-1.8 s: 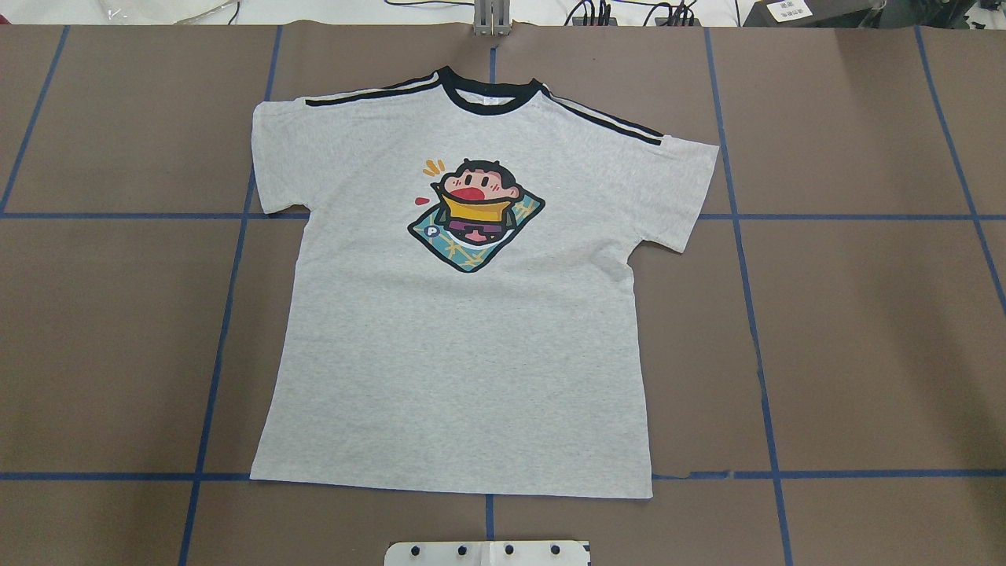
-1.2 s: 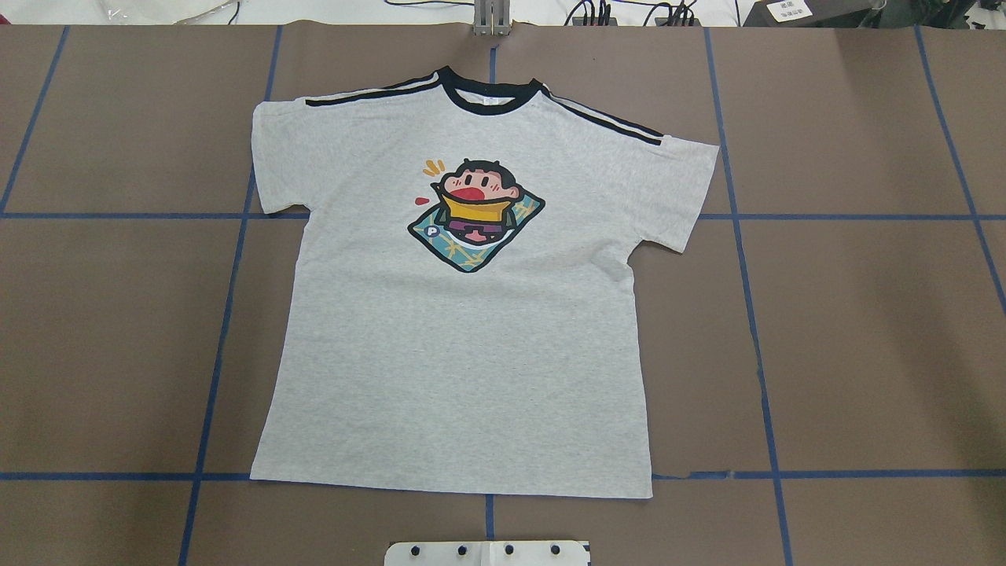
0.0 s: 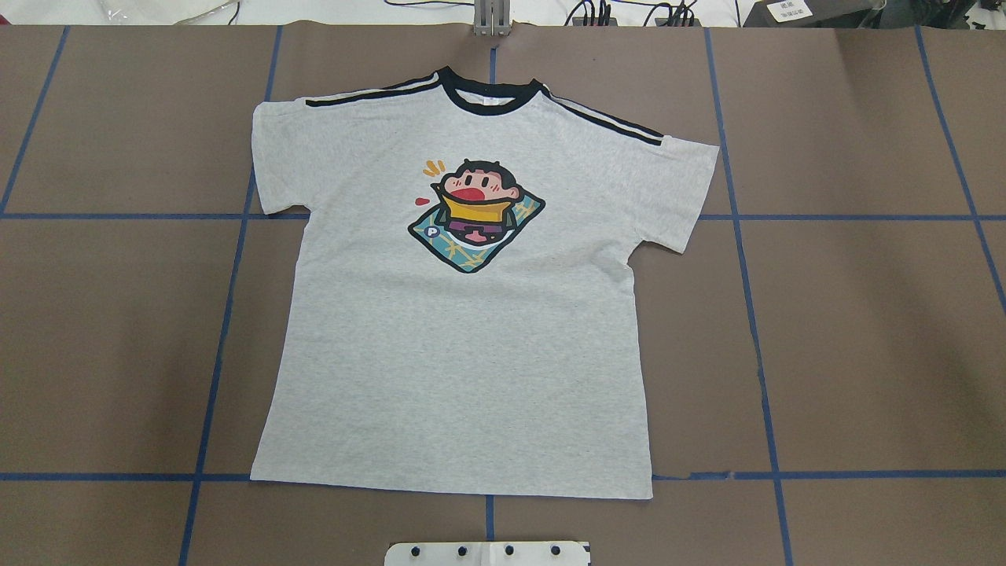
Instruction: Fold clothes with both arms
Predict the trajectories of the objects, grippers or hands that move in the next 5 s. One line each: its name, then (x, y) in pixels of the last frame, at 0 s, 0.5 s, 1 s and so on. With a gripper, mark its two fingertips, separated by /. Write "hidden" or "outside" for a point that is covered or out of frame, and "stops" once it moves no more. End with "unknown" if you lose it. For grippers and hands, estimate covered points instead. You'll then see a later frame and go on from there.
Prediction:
robot's right gripper: outside (917, 89)/(972, 73) (728, 88)/(776, 87) (674, 119)/(717, 120) (680, 133)/(722, 135) (689, 140)/(720, 141) (693, 144)/(715, 144) (703, 146)/(707, 146) (702, 139)/(703, 139) (668, 118)/(668, 118) (602, 115)/(603, 115)

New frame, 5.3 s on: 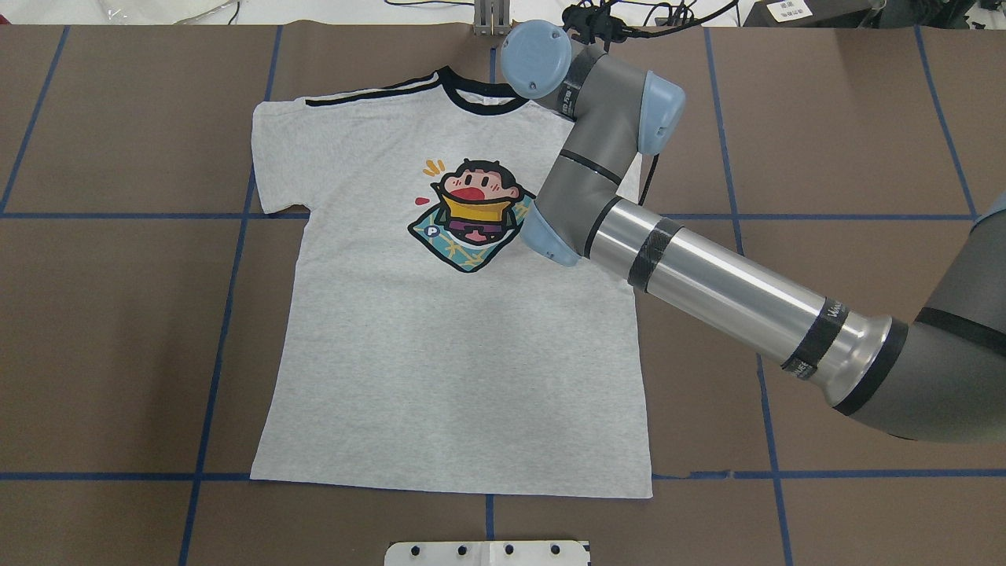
robot's left gripper: outside outside outside outside outside/(39, 116) (187, 139)/(222, 132) (258, 136)/(288, 129) (239, 112)/(269, 107) (240, 99)/(268, 95) (251, 105)/(276, 102) (259, 114)/(280, 112)
robot's right gripper: (594, 111)/(594, 111) (596, 110)/(596, 110) (563, 92)/(600, 100) (628, 58)/(691, 60) (804, 79)/(866, 74) (836, 95)/(896, 89) stops

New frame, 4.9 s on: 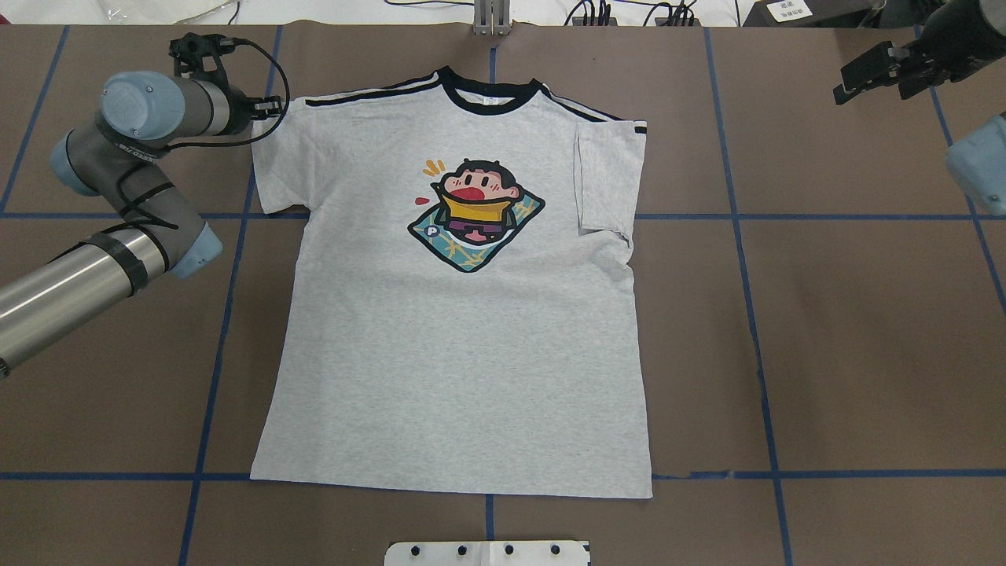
robot's left gripper: (257, 113)/(281, 110) (265, 114)/(273, 113) (278, 101)/(280, 101) (311, 84)/(313, 83) (367, 104)/(369, 104) (378, 109)/(384, 109) (340, 125)/(383, 123) (289, 178)/(346, 176) (264, 330)/(321, 319) (280, 447)/(319, 432) (250, 471)/(288, 457)
robot's right gripper: (838, 99)/(899, 93) (838, 98)/(899, 93) (838, 98)/(898, 93) (838, 99)/(899, 94) (839, 100)/(900, 95) (837, 102)/(896, 98) (803, 105)/(864, 107) (680, 204)/(742, 218) (633, 363)/(694, 386) (643, 437)/(703, 462) (639, 445)/(700, 471)

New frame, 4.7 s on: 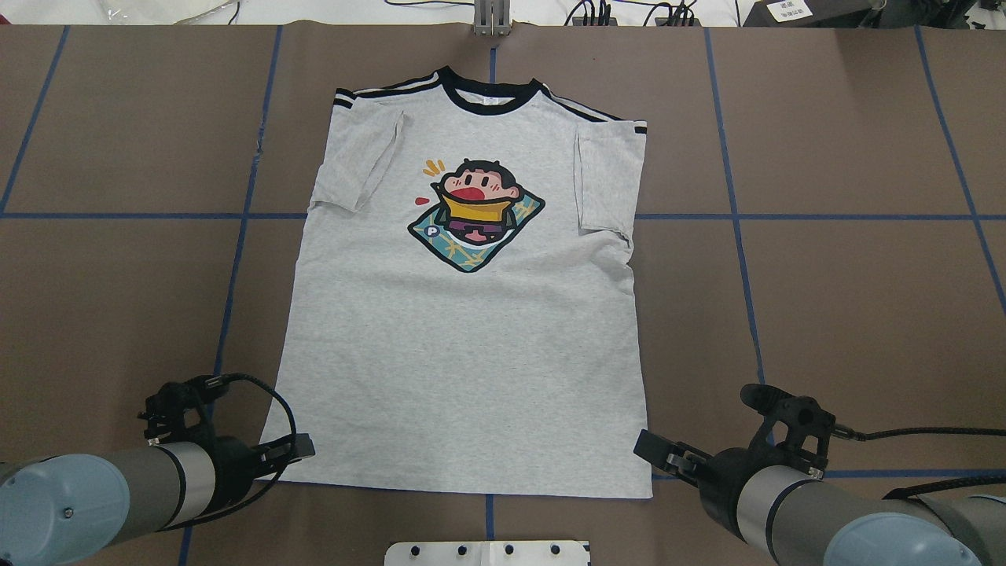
robot's left gripper: (266, 466)/(303, 451) (246, 472)/(284, 458) (243, 472)/(281, 458) (246, 473)/(283, 460) (256, 470)/(280, 462) (260, 470)/(276, 463) (273, 463)/(274, 463) (284, 459)/(285, 458) stops
robot's right gripper: (642, 441)/(702, 467) (638, 447)/(699, 472) (637, 450)/(699, 475) (637, 450)/(699, 475) (637, 449)/(699, 474) (637, 451)/(699, 475) (638, 464)/(693, 491) (635, 476)/(682, 507) (623, 482)/(672, 512) (618, 475)/(663, 504) (623, 463)/(666, 490)

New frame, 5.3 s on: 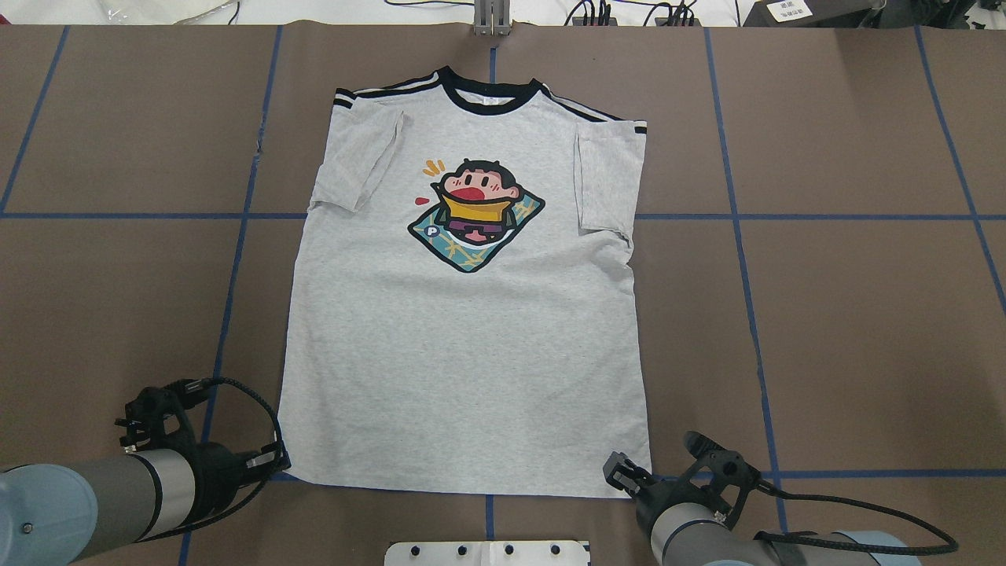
grey cartoon T-shirt: (472, 294) (472, 294) (472, 294) (472, 294) (472, 294) (472, 294) (472, 294) (472, 294) (476, 299) (479, 347) (485, 343)
robot's left gripper: (286, 459)/(287, 458) (286, 459)/(287, 458) (286, 459)/(287, 459) (287, 459)/(288, 459) (291, 459)/(292, 459) (293, 459)/(294, 458) (294, 459)/(295, 459) (294, 460)/(295, 459) (292, 460)/(293, 459) (259, 494)/(260, 494) (244, 445)/(246, 445)
robot's right gripper: (619, 459)/(659, 485) (611, 456)/(643, 477) (621, 460)/(637, 470) (618, 466)/(637, 478) (622, 474)/(642, 486) (625, 479)/(644, 490) (626, 482)/(645, 492) (631, 484)/(644, 491) (655, 487)/(656, 487) (723, 507)/(724, 508) (728, 429)/(730, 429)

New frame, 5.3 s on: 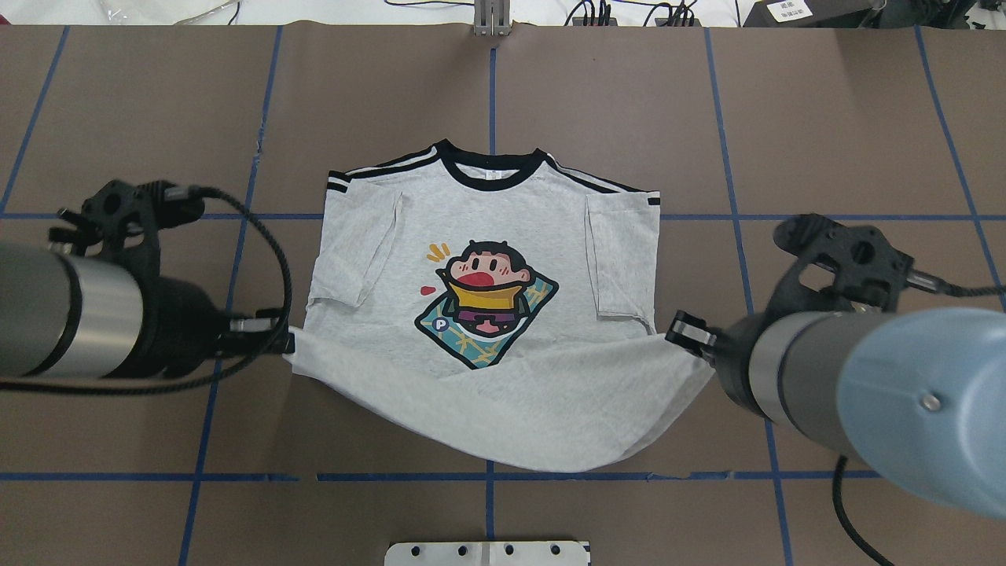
grey cartoon T-shirt: (490, 308) (484, 275) (484, 265) (484, 260) stops
robot's left gripper: (287, 344)/(289, 344) (306, 208)/(307, 207) (322, 155)/(324, 155) (321, 149)/(322, 149) (327, 152)/(328, 151) (315, 151)/(337, 151) (278, 189)/(335, 192) (284, 288)/(338, 288) (286, 317)/(336, 315) (288, 319)/(332, 317) (300, 327)/(329, 325)
robot's right gripper: (706, 352)/(708, 352) (647, 232)/(648, 233) (648, 179)/(649, 180) (651, 178)/(652, 178) (649, 180)/(650, 180) (642, 175)/(656, 181) (629, 168)/(685, 183) stops

